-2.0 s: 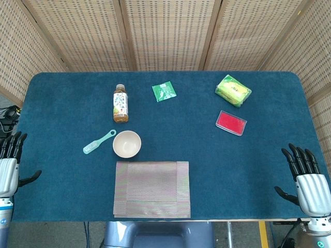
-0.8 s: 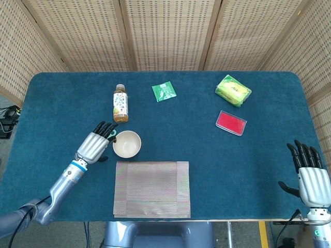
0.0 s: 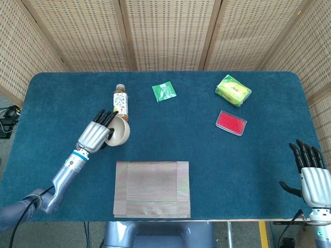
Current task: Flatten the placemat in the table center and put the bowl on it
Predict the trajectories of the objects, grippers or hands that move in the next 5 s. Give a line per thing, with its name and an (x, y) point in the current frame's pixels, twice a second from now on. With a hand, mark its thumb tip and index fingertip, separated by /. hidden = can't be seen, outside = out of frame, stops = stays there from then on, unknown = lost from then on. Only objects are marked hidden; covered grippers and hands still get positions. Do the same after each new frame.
cream bowl: (117, 131) (76, 122) (74, 125) (77, 127) stops
left robot hand: (107, 143)/(109, 139) (69, 137)/(70, 132) (67, 140)/(68, 122) (79, 154)/(82, 126) (105, 185)/(110, 175) (116, 205)/(121, 203) (117, 208)/(121, 207) (119, 208)/(123, 207) (121, 209)/(124, 208) (122, 209)/(125, 208) (124, 208)/(126, 206)
right robot hand: (280, 182)/(290, 144) (275, 183)/(282, 145) (273, 184)/(280, 146) (274, 184)/(280, 145) (275, 183)/(282, 145) stops

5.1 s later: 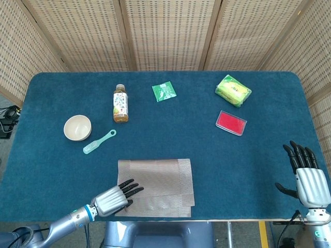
beige woven placemat: (155, 188) (154, 188) (154, 173) (154, 164) stops
left robot hand: (124, 208)/(127, 206) (136, 171)/(139, 169) (129, 128)/(131, 126) (120, 120)/(121, 103) (100, 125)/(98, 87) (65, 139)/(57, 100) (47, 159)/(39, 120) (49, 161)/(43, 121) stops
right robot hand: (276, 183)/(283, 145) (276, 184)/(283, 146) (278, 183)/(285, 144) (278, 182)/(285, 144) (269, 186)/(270, 149) (244, 199)/(228, 170) (209, 213)/(188, 199) (184, 214)/(170, 210) (178, 212)/(166, 208) (174, 211)/(164, 207) (171, 210)/(163, 207)

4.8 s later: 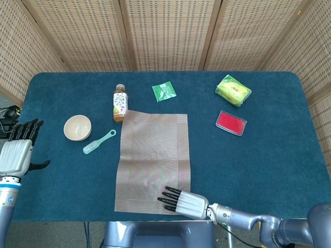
beige woven placemat: (154, 163) (153, 162) (152, 160) (156, 166) (168, 170) (186, 160) (195, 152) stops
left robot hand: (50, 161)/(43, 121) (51, 161)/(44, 121) (51, 161)/(44, 121) (52, 162)/(46, 122) (53, 163)/(48, 123) (53, 162)/(48, 123) (54, 164)/(50, 124) (56, 165)/(53, 125) (75, 160)/(80, 125) (112, 158)/(129, 132) (126, 155)/(147, 140)
right robot hand: (173, 211)/(164, 207) (169, 209)/(161, 205) (166, 207)/(159, 202) (172, 206)/(167, 202) (202, 192)/(197, 189) (214, 153)/(203, 148) (217, 134)/(204, 126) (227, 127)/(212, 113) (234, 159)/(220, 130) (246, 175)/(246, 140) (253, 174)/(257, 139)

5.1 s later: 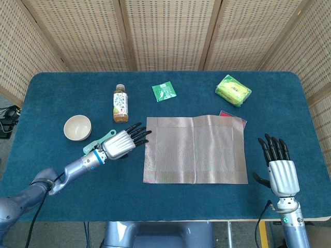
beige woven placemat: (195, 150) (195, 150) (195, 150) (200, 150) (201, 150) (201, 150) (198, 153) (183, 161) (168, 166) (156, 169) (152, 169)
left robot hand: (128, 155)/(148, 141) (146, 151)/(159, 146) (154, 152)/(163, 148) (159, 151)/(164, 149) (159, 153)/(163, 151) (159, 154)/(162, 153) (155, 160)/(160, 159) (141, 174)/(145, 172) (124, 178)/(128, 177) (111, 178)/(115, 177) (106, 177)/(111, 175)

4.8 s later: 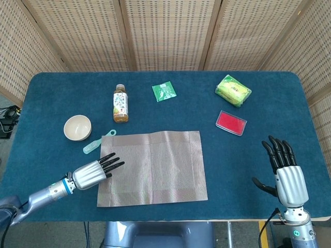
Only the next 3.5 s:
cream bowl: (78, 128) (78, 128) (78, 128) (78, 128) (78, 126) (86, 122) (130, 156) (145, 179)
left robot hand: (107, 177)/(111, 176) (104, 177)/(112, 174) (83, 158)/(95, 137) (70, 146)/(77, 128) (71, 141)/(73, 135) (78, 137)/(80, 134) (117, 165)/(120, 163) (131, 184)/(133, 182)

